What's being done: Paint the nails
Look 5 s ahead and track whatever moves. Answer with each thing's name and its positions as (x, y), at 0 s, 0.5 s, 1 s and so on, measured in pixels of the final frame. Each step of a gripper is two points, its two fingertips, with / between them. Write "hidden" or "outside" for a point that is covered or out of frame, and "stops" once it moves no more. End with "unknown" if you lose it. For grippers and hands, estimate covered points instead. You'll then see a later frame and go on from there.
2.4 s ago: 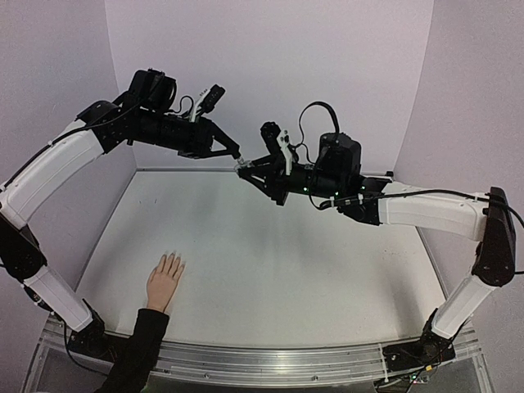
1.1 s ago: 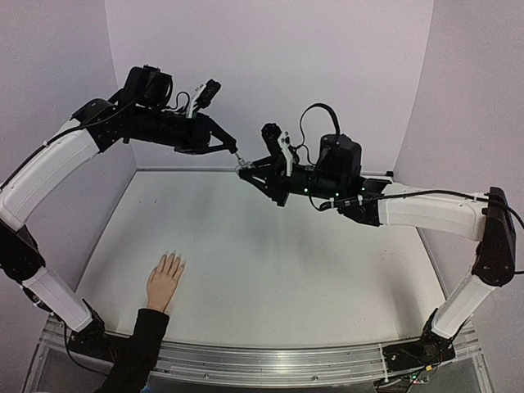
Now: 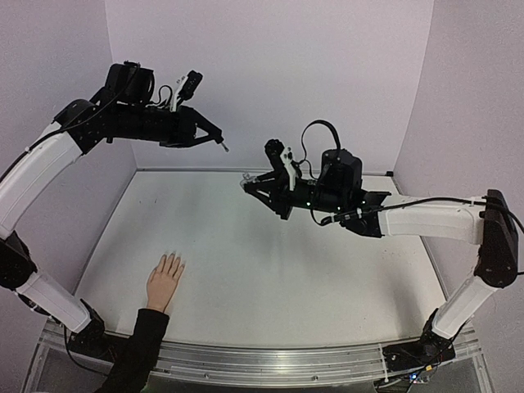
black nail polish brush cap: (220, 142) (189, 195) (173, 230) (175, 244) (176, 247) stops
clear nail polish bottle: (248, 181) (301, 163) (328, 158) (328, 164) (326, 167) (325, 169) stops
left gripper: (221, 132)/(219, 138) (190, 188)/(186, 193) (176, 225)/(170, 229) (178, 240)/(171, 243) (179, 243)/(172, 245) stops
right gripper: (245, 187)/(251, 181) (296, 168)/(303, 163) (322, 162)/(329, 157) (322, 168)/(330, 163) (321, 171)/(328, 166) (320, 173)/(327, 168) stops

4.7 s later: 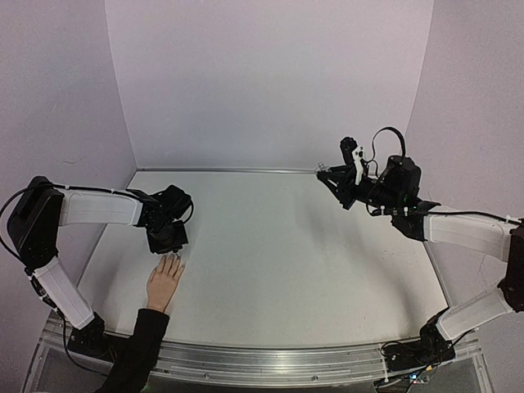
black nail polish brush cap: (175, 251) (175, 251) (176, 250) (176, 250) (176, 249) (176, 245) (177, 240) (178, 245) (177, 249) stops

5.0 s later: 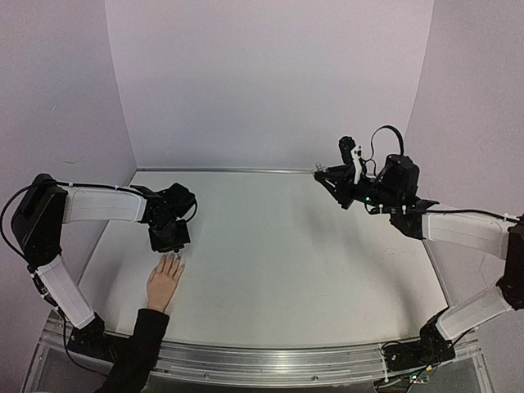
black nail polish brush cap: (176, 250) (176, 250) (176, 250) (176, 247) (175, 245) (176, 252) (176, 252) (177, 247) (178, 237) (178, 241) (178, 247)
left gripper: (180, 246)/(173, 248) (180, 247)/(173, 248) (180, 247)/(173, 249) (180, 244)/(172, 246) (179, 241)/(172, 243) (180, 248)/(173, 250) (180, 249)/(173, 250) (181, 244)/(174, 246) (182, 234)/(174, 236) (182, 239)/(175, 240) (182, 245)/(175, 245)

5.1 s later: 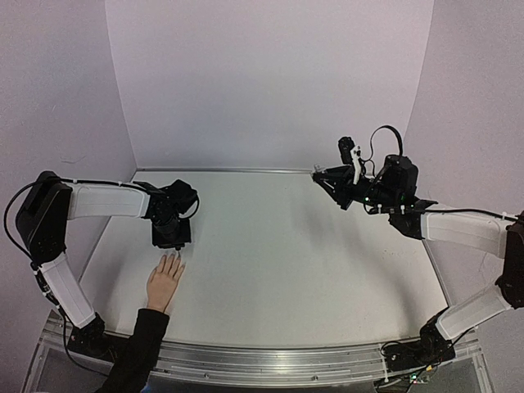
black nail polish brush cap: (178, 248) (178, 249) (178, 251) (179, 244) (179, 240) (178, 246) (178, 250) (177, 251) (182, 237) (193, 210) (223, 170)
clear nail polish bottle: (318, 173) (318, 173) (318, 173) (318, 173) (318, 173) (318, 173) (318, 173) (318, 173) (318, 171) (314, 169) (284, 178)
left gripper: (182, 246)/(174, 246) (182, 246)/(174, 247) (182, 249)/(174, 250) (183, 242)/(175, 242) (183, 238)/(176, 238) (182, 243)/(175, 244) (182, 248)/(174, 248) (181, 249)/(174, 249) (186, 234)/(179, 236) (196, 208)/(190, 210) (222, 163)/(219, 168)
right gripper: (313, 177)/(320, 172) (313, 177)/(320, 172) (313, 177)/(320, 172) (313, 177)/(320, 172) (313, 177)/(320, 172) (313, 177)/(320, 172) (313, 177)/(320, 172) (313, 177)/(320, 172) (313, 175)/(320, 170) (309, 173)/(315, 168) (279, 184)/(285, 177)

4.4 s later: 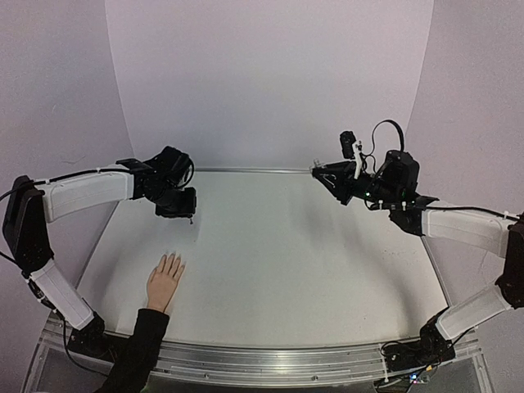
black nail polish brush cap: (189, 215) (219, 175) (238, 149) (238, 152) (238, 153) (238, 153) (238, 152) (238, 153) stops
clear nail polish bottle: (318, 168) (288, 177) (264, 180) (254, 172) (252, 173) (252, 172) (251, 172) (250, 171) (247, 169) (246, 168) (242, 167)
left gripper: (192, 214)/(186, 215) (219, 168)/(215, 173) (236, 139)/(234, 146) (236, 142)/(233, 148) (237, 143)/(233, 150) (237, 143)/(233, 149) (237, 142)/(233, 149) (236, 143)/(233, 150) (236, 145)/(232, 152) stops
right gripper: (313, 172)/(319, 167) (283, 182)/(289, 176) (259, 186)/(266, 179) (250, 178)/(257, 170) (248, 178)/(255, 171) (247, 178)/(254, 171) (246, 177)/(254, 170) (246, 176)/(253, 170) (243, 175)/(250, 169) (241, 174)/(248, 167) (238, 171)/(245, 166)

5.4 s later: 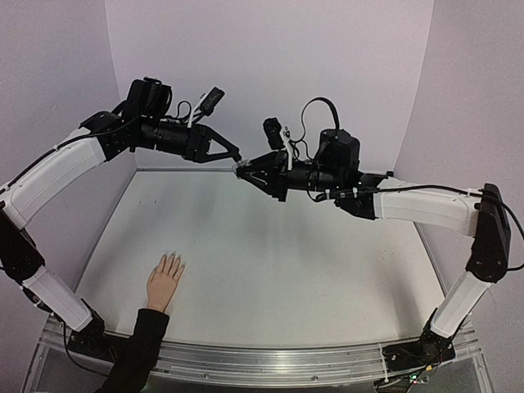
black nail polish brush cap: (237, 157) (236, 156) (240, 145) (239, 148) (238, 150) (239, 143) (240, 133) (255, 116) (250, 120) (248, 122) (246, 124)
clear nail polish bottle: (242, 168) (240, 165) (244, 153) (244, 157) (244, 160) (246, 156) (247, 149) (259, 133) (254, 135) stops
left gripper: (238, 149)/(234, 154) (239, 149)/(235, 153) (243, 137)/(239, 141) (242, 141)/(238, 146) (241, 144)/(238, 150) (244, 141)/(241, 148) (248, 141)/(245, 147) (236, 120)/(235, 125) (244, 106)/(244, 111) (247, 109)/(245, 115) (248, 111)/(246, 117)
right gripper: (237, 172)/(244, 166) (235, 170)/(242, 164) (239, 157)/(247, 152) (239, 160)/(247, 155) (240, 163)/(247, 157) (244, 160)/(248, 151) (244, 153)/(249, 145) (252, 136)/(260, 131) (248, 139)/(256, 134) stops

